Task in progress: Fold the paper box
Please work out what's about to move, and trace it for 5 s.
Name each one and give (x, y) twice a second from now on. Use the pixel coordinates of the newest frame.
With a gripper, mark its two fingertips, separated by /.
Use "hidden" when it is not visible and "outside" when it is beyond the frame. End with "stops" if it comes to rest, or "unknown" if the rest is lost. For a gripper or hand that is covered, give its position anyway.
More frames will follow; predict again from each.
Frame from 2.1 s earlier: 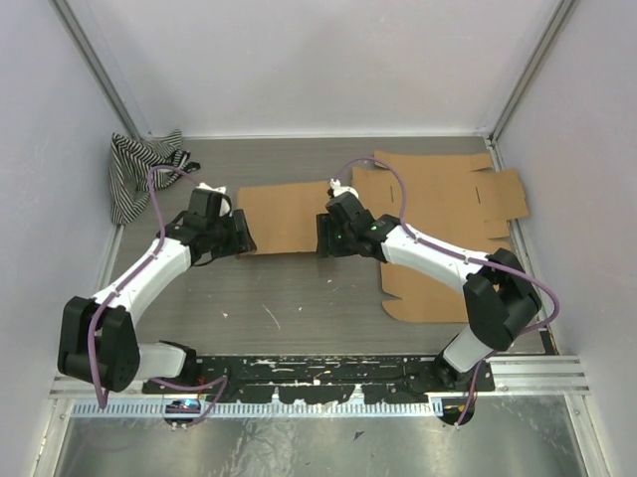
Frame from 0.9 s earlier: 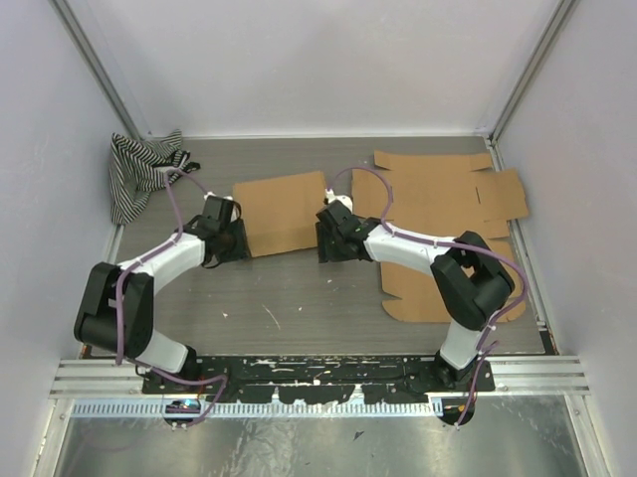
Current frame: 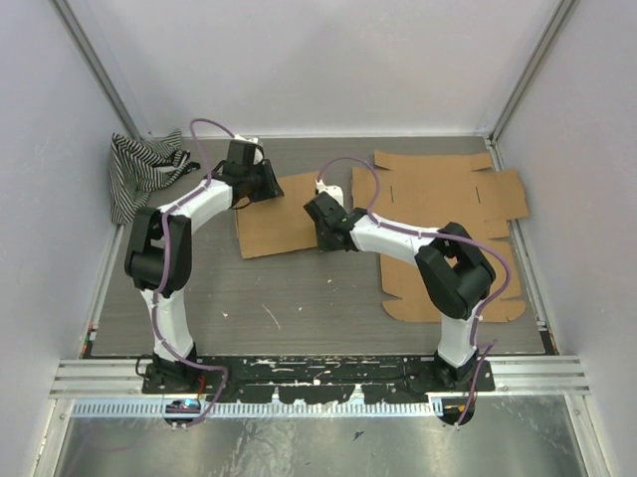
folded brown cardboard box: (285, 215) (288, 212) (288, 211) (282, 211) (284, 210) (285, 203) (262, 178) (231, 174) (227, 174) (222, 173) (212, 172)
robot's left gripper: (275, 195)/(283, 193) (286, 198)/(291, 197) (286, 198)/(294, 196) (236, 193)/(253, 188) (266, 219)/(280, 216) (273, 211)/(287, 208) (247, 185)/(260, 179) (211, 178)/(222, 170) (227, 173)/(239, 165) (274, 162)/(286, 157) (263, 176)/(275, 171)
robot's right gripper: (327, 245)/(327, 245) (314, 236)/(314, 236) (289, 240)/(289, 240) (266, 214)/(266, 214) (322, 179)/(330, 178) (392, 189)/(401, 191) (404, 189)/(413, 191) (408, 186)/(416, 188) (429, 196)/(430, 196) (434, 234)/(435, 234) (429, 242)/(429, 243)

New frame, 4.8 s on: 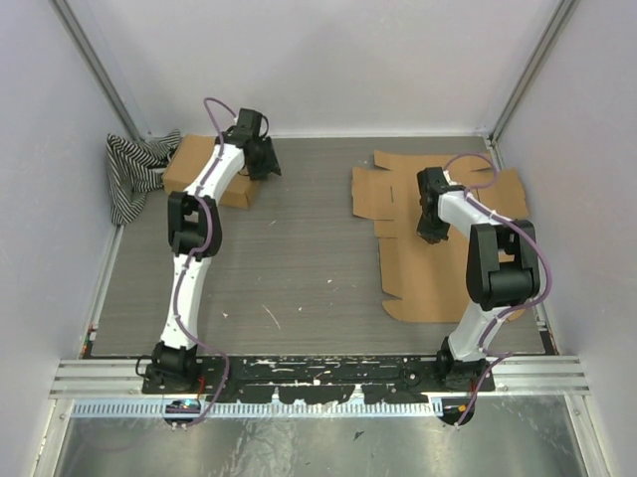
die-cut cardboard box blank: (441, 236) (441, 236) (441, 236) (441, 236) (420, 238) (379, 247) (352, 255) stops
robot's left gripper: (265, 177)/(278, 173) (261, 172)/(273, 167) (244, 209)/(257, 204) (248, 187)/(260, 182) (252, 189)/(264, 184) (254, 195)/(267, 190) (252, 197)/(266, 192) (262, 197)/(276, 193) (263, 199)/(277, 196) (265, 203)/(278, 200) (269, 208)/(275, 206)
robot's right gripper: (432, 242)/(432, 242) (426, 241)/(426, 241) (421, 239)/(421, 239) (421, 239)/(421, 239) (389, 242)/(389, 242) (331, 240)/(331, 240) (303, 252)/(317, 251) (411, 178)/(437, 188) (421, 213)/(446, 225) (428, 221)/(452, 233) (429, 222)/(442, 229)

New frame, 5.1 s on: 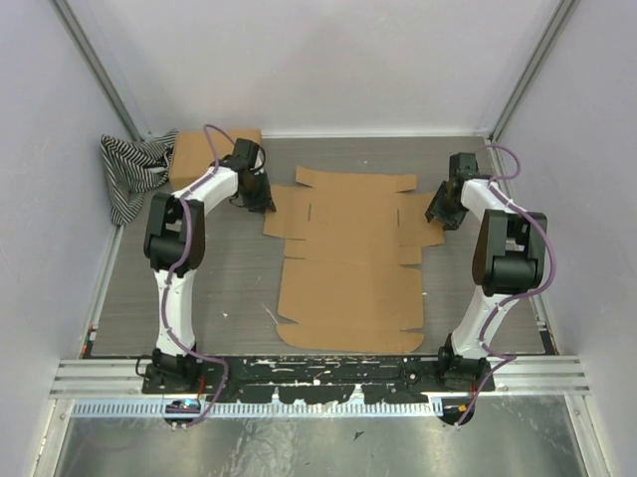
robot's left gripper: (268, 212)/(274, 210) (250, 208)/(269, 203) (281, 160)/(296, 155) (287, 179)/(301, 174) (289, 180)/(303, 176) (291, 182)/(304, 178) (293, 182)/(306, 178) (316, 180)/(328, 177) (318, 189)/(329, 185) (278, 186)/(299, 181) (262, 237)/(288, 229)
robot's right gripper: (429, 222)/(442, 228) (434, 204)/(456, 216) (408, 184)/(425, 193) (398, 180)/(410, 186) (383, 176)/(396, 181) (373, 183)/(385, 187) (373, 183)/(385, 187) (372, 182)/(385, 186) (372, 183)/(385, 186) (375, 171)/(390, 175) (398, 218)/(418, 223)

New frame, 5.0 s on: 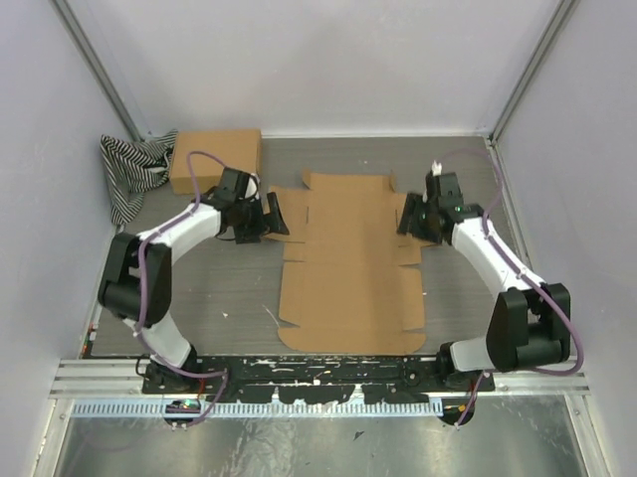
robot's left gripper: (261, 239)/(287, 231) (270, 238)/(289, 233) (275, 242)/(295, 237) (285, 245)/(306, 241) (288, 242)/(309, 239) (309, 243)/(329, 240) (311, 247)/(331, 243) (311, 248)/(330, 243) (299, 244)/(323, 240) (282, 153)/(287, 152) (292, 176)/(299, 174)
robot's right gripper: (400, 232)/(420, 238) (406, 253)/(427, 261) (403, 253)/(423, 261) (402, 253)/(421, 260) (402, 252)/(421, 259) (393, 254)/(411, 260) (387, 241)/(406, 246) (364, 252)/(383, 254) (367, 242)/(387, 243) (399, 186)/(419, 192) (420, 198)/(437, 206)

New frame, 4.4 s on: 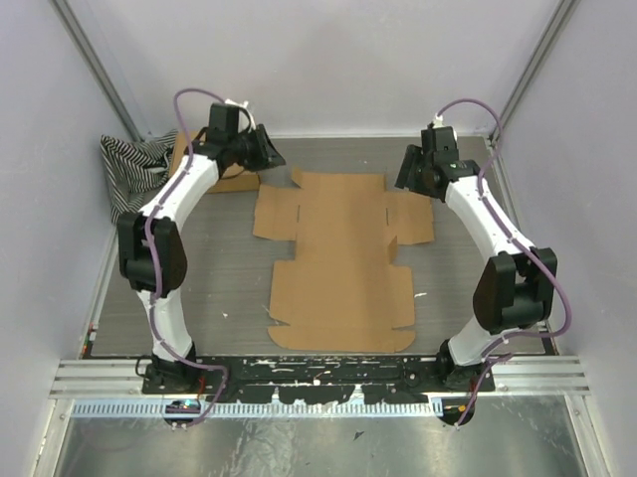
robot's left gripper: (279, 164)/(285, 162) (293, 173)/(300, 171) (286, 175)/(298, 172) (287, 177)/(298, 175) (297, 175)/(297, 175) (301, 157)/(301, 157) (298, 163)/(298, 163) (299, 163)/(299, 163) (298, 160)/(298, 160) stops
robot's right gripper: (399, 184)/(419, 190) (421, 199)/(439, 206) (412, 197)/(429, 205) (411, 195)/(429, 202) (408, 192)/(425, 199) (408, 171)/(427, 177) (407, 171)/(425, 176) (406, 170)/(418, 173) (411, 169)/(423, 172) (412, 169)/(424, 171) (413, 173)/(414, 173)

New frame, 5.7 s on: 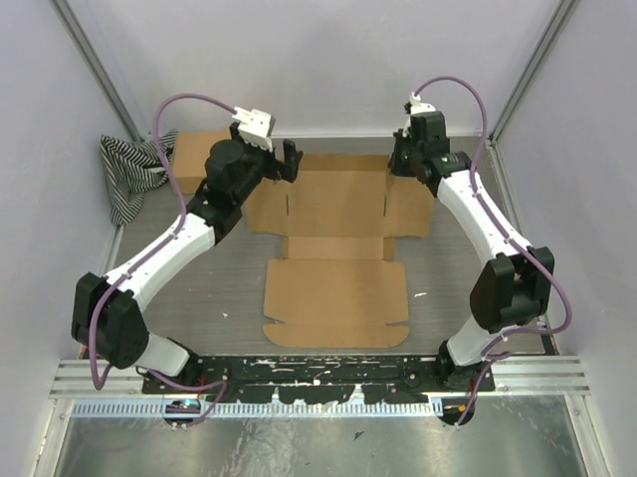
die-cut cardboard box blank: (337, 248) (334, 247) (334, 253) (333, 257) (332, 260) (332, 261) (330, 261) (324, 256) (320, 253) (320, 254) (314, 262)
robot's left gripper: (268, 139)/(300, 150) (281, 165)/(282, 165) (269, 186)/(271, 186) (277, 189)/(279, 189) (278, 188)/(285, 190) (269, 173)/(282, 177) (279, 183)/(281, 184) (273, 187)/(273, 187) (273, 174)/(273, 174) (276, 179)/(276, 179) (273, 191)/(273, 191)
robot's right gripper: (393, 164)/(393, 164) (383, 167)/(383, 167) (393, 176)/(393, 176) (397, 188)/(397, 188) (396, 187)/(396, 187) (394, 190)/(394, 190) (394, 190)/(394, 190) (386, 155)/(404, 156) (456, 145)/(469, 148) (415, 203)/(424, 204) (384, 215)/(394, 214)

